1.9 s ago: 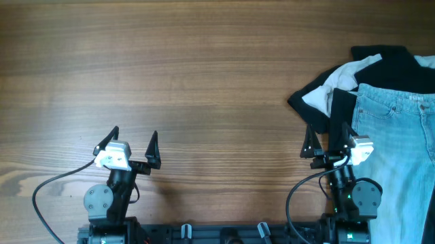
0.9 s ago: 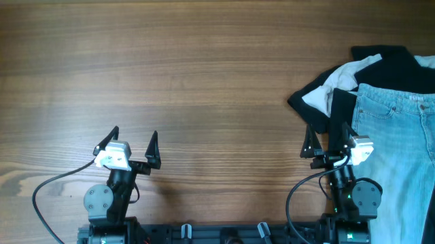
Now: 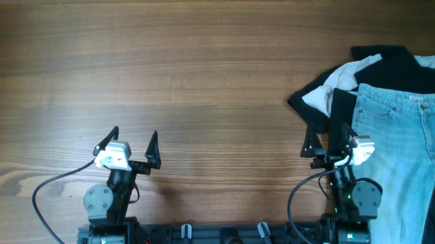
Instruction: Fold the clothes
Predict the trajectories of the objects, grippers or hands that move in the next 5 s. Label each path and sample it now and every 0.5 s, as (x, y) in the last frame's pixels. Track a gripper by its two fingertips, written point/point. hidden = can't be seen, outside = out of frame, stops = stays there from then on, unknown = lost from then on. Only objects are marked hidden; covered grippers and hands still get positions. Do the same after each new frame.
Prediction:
light blue denim shorts: (401, 169) (401, 169) (401, 169) (400, 169) (399, 169) (387, 162) (338, 140) (330, 142) (331, 142) (236, 130) (194, 126)
robot's left gripper: (119, 127)/(154, 132) (119, 127)/(155, 132) (113, 117)/(151, 123) (121, 92)/(154, 85) (127, 93)/(155, 87) (129, 93)/(153, 87) (105, 81)/(141, 77) (196, 87)/(223, 94) (222, 123)/(223, 123) (88, 123)/(97, 116) (153, 67)/(153, 67)
robot's right gripper: (309, 125)/(343, 123) (304, 126)/(335, 123) (297, 115)/(328, 106) (296, 80)/(325, 89) (355, 91)/(373, 109) (374, 81)/(375, 81) (219, 100)/(243, 94) (312, 76)/(343, 87) (312, 74)/(342, 88) (313, 77)/(344, 90) (308, 75)/(338, 90)

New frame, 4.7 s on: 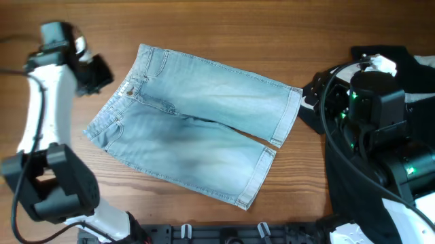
light blue denim shorts: (194, 126) (194, 126) (154, 110) (154, 110) (164, 109) (174, 107) (182, 105) (181, 105) (180, 105) (185, 103) (170, 97)
robot's left gripper: (101, 87)/(112, 80) (153, 72)/(153, 72) (91, 81)/(96, 77) (67, 95)/(82, 84) (68, 121)/(85, 109) (98, 173)/(104, 163) (104, 168)/(105, 167) (105, 167)/(105, 167) (97, 160)/(97, 159) (76, 151)/(77, 151) (61, 116)/(61, 115)
robot's right gripper: (315, 76)/(346, 90) (305, 77)/(335, 91) (256, 103)/(283, 105) (232, 118)/(244, 115) (276, 94)/(287, 96) (283, 102)/(303, 107) (278, 132)/(296, 139) (274, 150)/(274, 150) (286, 127)/(287, 127) (300, 109)/(301, 109) (271, 58)/(272, 58)

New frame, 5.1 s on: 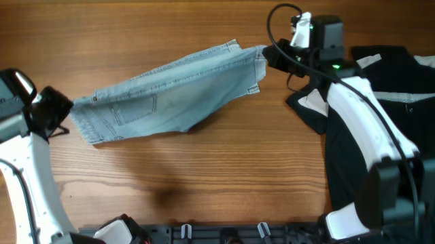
light blue denim shorts: (167, 96) (164, 91) (162, 95) (162, 94) (159, 95) (157, 95) (159, 96) (168, 105) (168, 105) (169, 105) (176, 105)
robot's left gripper: (61, 105)/(61, 105) (65, 88)/(65, 87) (62, 93)/(62, 93) (62, 97)/(62, 97) (48, 100)/(62, 85) (72, 126)/(84, 114) (87, 129)/(87, 129) (85, 115)/(85, 115) (77, 122)/(94, 105) (72, 125)/(98, 104) (79, 132)/(103, 114)
robot's right gripper: (264, 51)/(265, 51) (250, 48)/(251, 48) (246, 71)/(246, 72) (252, 65)/(253, 65) (231, 52)/(250, 57) (243, 83)/(259, 84) (247, 104)/(248, 104) (257, 80)/(257, 80) (250, 81)/(252, 82) (262, 113)/(263, 113) (280, 111)/(282, 112)

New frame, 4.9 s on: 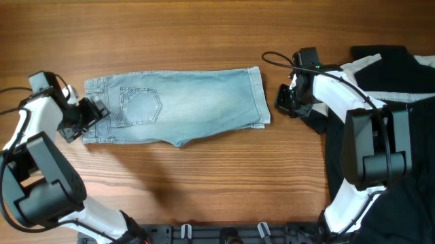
light blue denim shorts: (174, 105) (183, 103) (190, 102) (212, 99) (226, 97) (230, 97) (235, 97) (233, 98) (234, 98) (223, 99) (205, 100)
robot's left gripper: (84, 130)/(109, 113) (102, 120)/(109, 116) (112, 107)/(112, 107) (152, 76)/(153, 76) (218, 84)/(219, 84) (230, 87)/(247, 86) (194, 100)/(214, 98) (189, 99)/(210, 97) (188, 101)/(207, 99) (201, 119)/(201, 119) (148, 90)/(161, 86)
robot's right gripper: (281, 111)/(281, 111) (274, 94)/(279, 95) (270, 109)/(273, 110) (269, 107)/(272, 108) (268, 107)/(272, 108) (272, 107)/(281, 110) (259, 99)/(263, 100) (257, 93)/(257, 93) (263, 112)/(264, 112) (260, 94)/(262, 94) (249, 79)/(256, 78)

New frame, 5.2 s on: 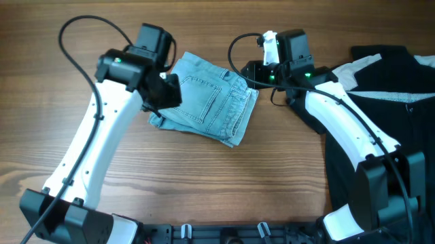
light blue denim shorts: (205, 100) (212, 103) (224, 110) (220, 107) (223, 105) (157, 97) (83, 94) stops
robot's left gripper: (160, 101)/(174, 99) (171, 121)/(177, 120) (179, 111)/(179, 111) (162, 119)/(181, 105) (202, 114)/(211, 105) (116, 92)/(117, 91) (67, 138)/(76, 111) (112, 109)/(140, 105) (106, 113)/(148, 118) (103, 119)/(146, 123) (103, 119)/(146, 123)
robot's right gripper: (243, 73)/(256, 71) (248, 99)/(248, 99) (255, 97)/(257, 97) (250, 117)/(254, 117) (250, 117)/(254, 117) (256, 100)/(260, 100) (250, 95)/(263, 94) (242, 81)/(261, 78) (272, 89)/(309, 73) stops

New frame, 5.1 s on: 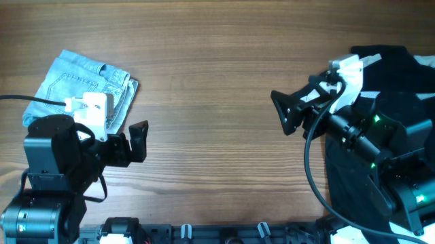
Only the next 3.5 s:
robot's left gripper: (103, 119)/(146, 123) (104, 120)/(146, 123) (103, 120)/(146, 123) (103, 120)/(146, 123) (100, 116)/(143, 120) (108, 127)/(148, 132) (107, 118)/(148, 125) (121, 127)/(157, 133)
robot's right gripper: (272, 92)/(309, 78) (293, 99)/(338, 77) (287, 137)/(324, 123) (284, 136)/(320, 122) stops

